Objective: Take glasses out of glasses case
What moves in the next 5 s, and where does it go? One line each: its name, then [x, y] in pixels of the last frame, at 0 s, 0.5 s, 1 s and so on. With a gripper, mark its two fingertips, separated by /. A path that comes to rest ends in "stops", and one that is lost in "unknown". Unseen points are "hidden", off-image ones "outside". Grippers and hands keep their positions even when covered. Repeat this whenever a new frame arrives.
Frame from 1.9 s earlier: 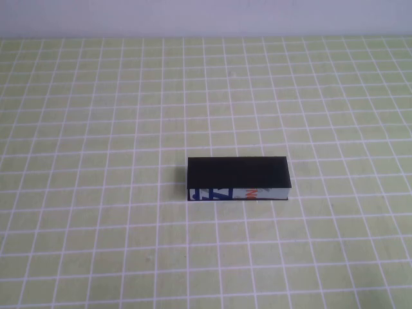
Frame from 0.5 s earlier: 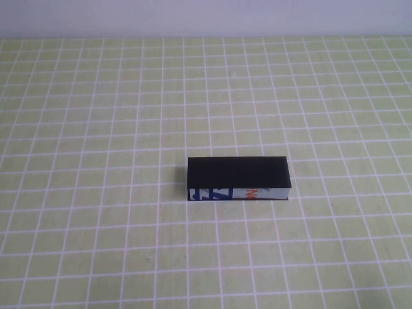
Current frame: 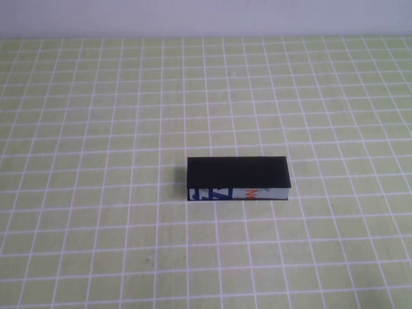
left gripper: outside outside outside [145, 147]/[146, 140] [164, 152]/[166, 145] [183, 157]/[185, 151] [194, 160]/[197, 154] stops
right gripper: outside outside outside outside outside outside outside outside [237, 210]/[247, 174] [235, 204]/[243, 168] [236, 197]/[242, 162]

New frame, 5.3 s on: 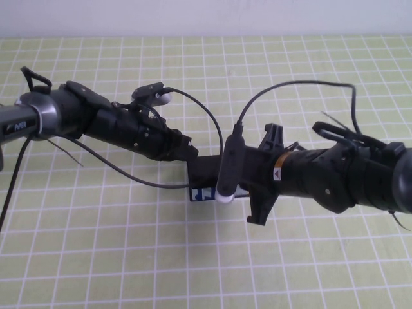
black glasses case with printed side: [239, 176] [241, 177] [242, 178] [242, 180] [242, 182] [242, 183] [244, 181] [247, 179] [248, 176] [249, 173] [249, 171]
left gripper: [194, 158]/[197, 153] [187, 149]/[189, 142] [193, 160]/[194, 153] [197, 164]/[198, 157] [201, 169]/[202, 162] [205, 173]/[206, 167] [205, 173]/[206, 167] [205, 173]/[206, 167] [193, 160]/[194, 154] [182, 147]/[182, 140] [177, 142]/[178, 136]
right gripper: [238, 192]/[243, 158] [240, 187]/[248, 154] [240, 187]/[248, 154] [236, 192]/[244, 167] [233, 197]/[239, 180] [229, 203]/[234, 193] [230, 175]/[234, 167] [231, 147]/[234, 142] [235, 166]/[240, 157] [238, 184]/[247, 173] [239, 192]/[248, 180]

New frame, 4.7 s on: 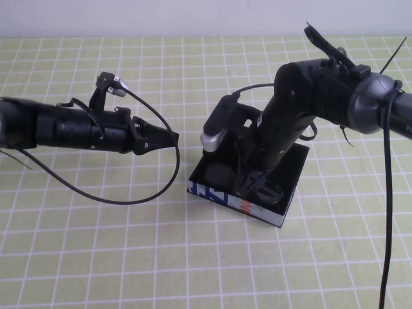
black-framed glasses: [245, 185] [244, 186] [244, 187] [265, 178] [301, 162] [331, 165] [339, 232] [332, 247] stops
left gripper: [177, 142]/[178, 135] [177, 143]/[177, 136] [176, 144]/[177, 137] [175, 139]/[176, 132] [174, 129]/[175, 123] [172, 122]/[174, 116] [172, 122]/[173, 116] [173, 124]/[174, 118] outside outside outside
right gripper: [239, 192]/[250, 179] [239, 192]/[248, 181] [239, 191]/[245, 183] [255, 181]/[259, 174] [280, 165]/[284, 158] [305, 164]/[306, 157] [319, 216]/[318, 207] [315, 228]/[315, 218] outside outside outside

